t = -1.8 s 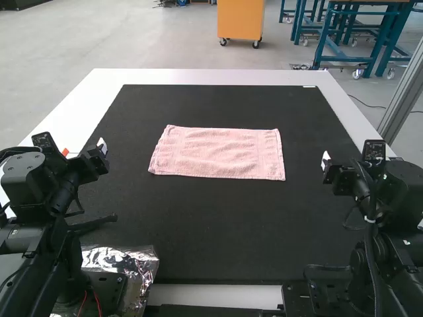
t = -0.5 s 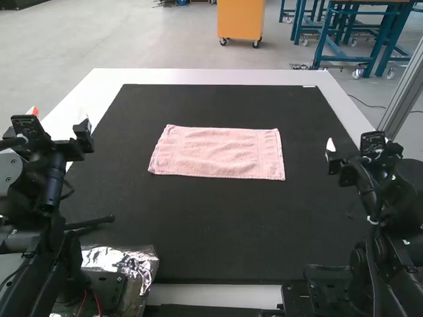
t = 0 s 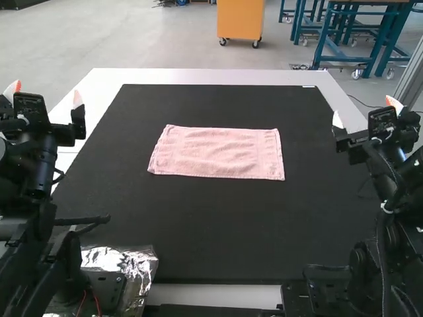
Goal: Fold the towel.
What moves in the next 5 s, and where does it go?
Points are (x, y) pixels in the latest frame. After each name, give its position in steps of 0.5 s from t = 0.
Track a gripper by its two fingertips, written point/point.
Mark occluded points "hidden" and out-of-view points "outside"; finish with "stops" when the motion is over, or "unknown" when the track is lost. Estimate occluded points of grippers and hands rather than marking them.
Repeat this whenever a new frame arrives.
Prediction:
pink towel: (218, 153) (218, 153) (218, 153) (218, 153) (218, 153) (218, 153) (218, 153) (217, 151) (217, 153) (217, 160) (217, 165)
robot's left gripper: (26, 86)/(78, 91) (95, 103)/(128, 102) (122, 133)/(150, 132) (135, 133)/(159, 133) (148, 131)/(170, 132) (151, 132)/(172, 134) (165, 135)/(165, 135) (163, 124)/(163, 124) (157, 131)/(157, 131) (151, 139)/(151, 139) (136, 164)/(155, 165)
robot's right gripper: (343, 112)/(391, 96) (318, 111)/(352, 106) (289, 145)/(315, 142) (271, 140)/(294, 138) (266, 139)/(287, 137) (266, 140)/(286, 137) (276, 141)/(276, 141) (275, 129)/(275, 129) (287, 134)/(287, 134) (288, 148)/(288, 148) (283, 168)/(300, 166)

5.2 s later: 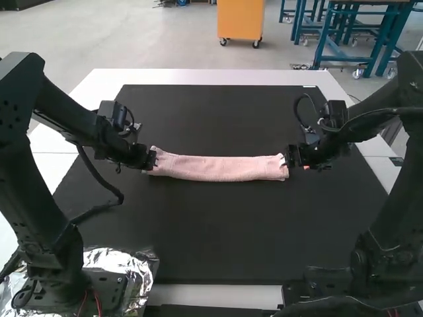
pink towel: (217, 166) (215, 166) (224, 165) (246, 162) (249, 162) (249, 162) (249, 162) (252, 162) (254, 154) (233, 158) (219, 162)
robot's left gripper: (131, 161)/(157, 163) (126, 144)/(153, 144) (125, 139)/(153, 139) (126, 136)/(153, 136) (127, 136)/(154, 136) (127, 138)/(154, 138) (127, 143)/(154, 143) (127, 142)/(154, 142) (129, 140)/(156, 139) stops
robot's right gripper: (282, 166)/(304, 164) (272, 166)/(294, 163) (275, 167)/(278, 167) (309, 148)/(309, 148) (305, 159)/(305, 159) (298, 161)/(322, 160) (301, 159)/(324, 158) (310, 158)/(310, 158) (301, 125)/(301, 125) (237, 134)/(237, 134) (203, 145)/(203, 145)

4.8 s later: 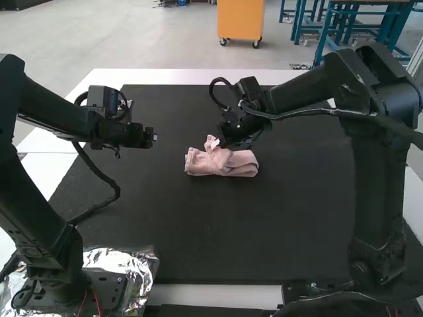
robot's left gripper: (129, 137)/(156, 137) (129, 138)/(156, 138) (129, 139)/(156, 138) (129, 137)/(156, 136) (129, 136)/(156, 135) (129, 134)/(156, 133) (128, 116)/(156, 115) (106, 51)/(141, 50) outside outside/(13, 11) (37, 106)/(83, 101)
robot's right gripper: (214, 147)/(214, 147) (194, 144)/(200, 142) (211, 111)/(211, 111) (213, 142)/(213, 142) (203, 154)/(203, 154) (201, 163)/(201, 163) (202, 99)/(211, 99) (278, 6)/(308, 9) outside outside (344, 120)/(391, 115)

